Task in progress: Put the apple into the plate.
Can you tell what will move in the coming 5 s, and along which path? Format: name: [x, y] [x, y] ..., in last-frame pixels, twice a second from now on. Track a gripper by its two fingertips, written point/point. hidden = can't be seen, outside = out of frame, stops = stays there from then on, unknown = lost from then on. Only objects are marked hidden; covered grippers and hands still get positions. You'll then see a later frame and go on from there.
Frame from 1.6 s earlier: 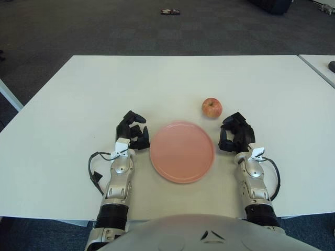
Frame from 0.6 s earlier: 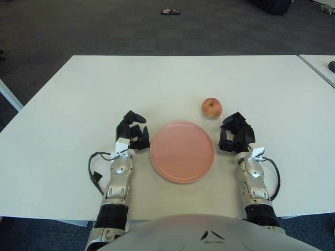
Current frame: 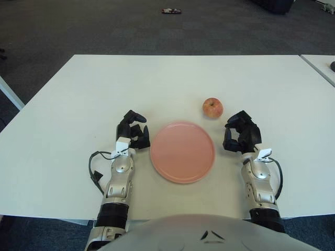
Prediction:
right gripper: [228, 128]/[228, 122] [236, 118]/[237, 110] [233, 98]/[240, 78] [217, 70]/[232, 32] [211, 78]/[219, 41] [205, 86]/[207, 50] [207, 92]/[203, 57] [220, 94]/[213, 62] [228, 95]/[219, 64] [229, 98]/[219, 66] [227, 101]/[216, 70]

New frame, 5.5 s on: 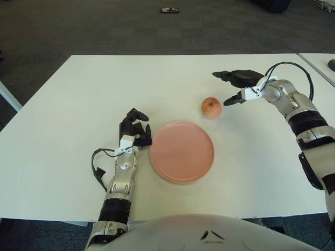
right gripper: [224, 104]/[213, 74] [221, 108]/[208, 79] [220, 111]/[207, 81] [219, 112]/[205, 82] [218, 114]/[204, 85] [217, 116]/[202, 87] [216, 118]/[202, 90] [215, 121]/[201, 93] [214, 121]/[200, 92] stops

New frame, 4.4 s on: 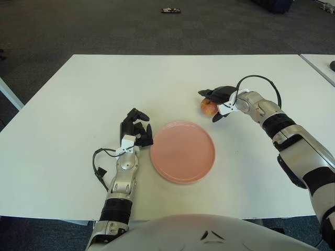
red-yellow apple: [210, 107] [210, 106] [210, 106] [210, 106] [209, 106] [211, 107] [212, 108] [211, 107] [212, 96] [213, 85] [210, 86]
right gripper: [213, 121]/[199, 92] [213, 121]/[199, 92] [212, 120]/[199, 92] [212, 120]/[200, 95] [210, 120]/[203, 97] [211, 121]/[204, 99] [213, 121]/[205, 100] [210, 120]/[204, 98] [209, 110]/[205, 85] [208, 101]/[207, 72] [206, 103]/[203, 71]

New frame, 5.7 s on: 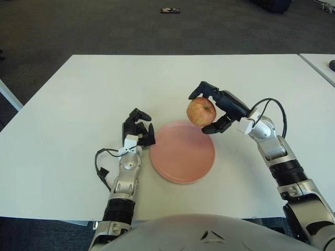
red-yellow apple: [202, 112] [199, 126] [197, 135] [195, 141] [195, 146] [194, 147] [194, 147] [195, 145] [194, 143] [195, 143] [192, 144]
right gripper: [203, 130]/[189, 98] [202, 144]/[186, 114] [200, 153]/[183, 123] [200, 160]/[181, 130] [200, 164]/[182, 135] [200, 165]/[181, 137] [199, 165]/[181, 137] [201, 163]/[181, 135] [201, 158]/[181, 130] [201, 157]/[180, 126] [204, 161]/[178, 125]

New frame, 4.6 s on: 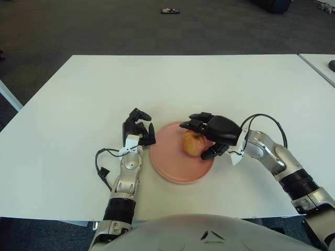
red-yellow apple: [195, 143] [191, 144] [177, 144] [177, 142] [185, 142] stops
right gripper: [202, 157]/[180, 125] [204, 162]/[177, 125] [206, 158]/[178, 120] [207, 155]/[179, 117] [211, 136]/[186, 97] [217, 112]/[198, 72] [225, 95]/[220, 59] [227, 101]/[234, 70] [219, 111]/[224, 84] [218, 117]/[222, 89] [217, 120]/[222, 90]

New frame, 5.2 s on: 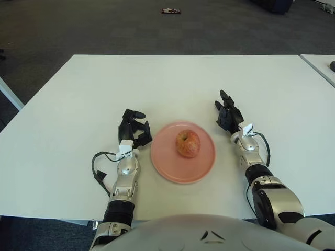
left gripper: [147, 121]/[145, 116] [144, 119]/[143, 107] [142, 118]/[140, 99] [141, 118]/[140, 99] [140, 118]/[139, 99] [140, 118]/[139, 99] [139, 118]/[139, 98] [139, 118]/[138, 98] [139, 117]/[137, 97] stops
right gripper: [217, 122]/[221, 91] [218, 123]/[222, 92] [218, 124]/[221, 93] [218, 125]/[221, 93] [218, 125]/[221, 93] [218, 125]/[222, 93] [219, 122]/[224, 93] [223, 115]/[227, 92] [224, 113]/[229, 93] stops

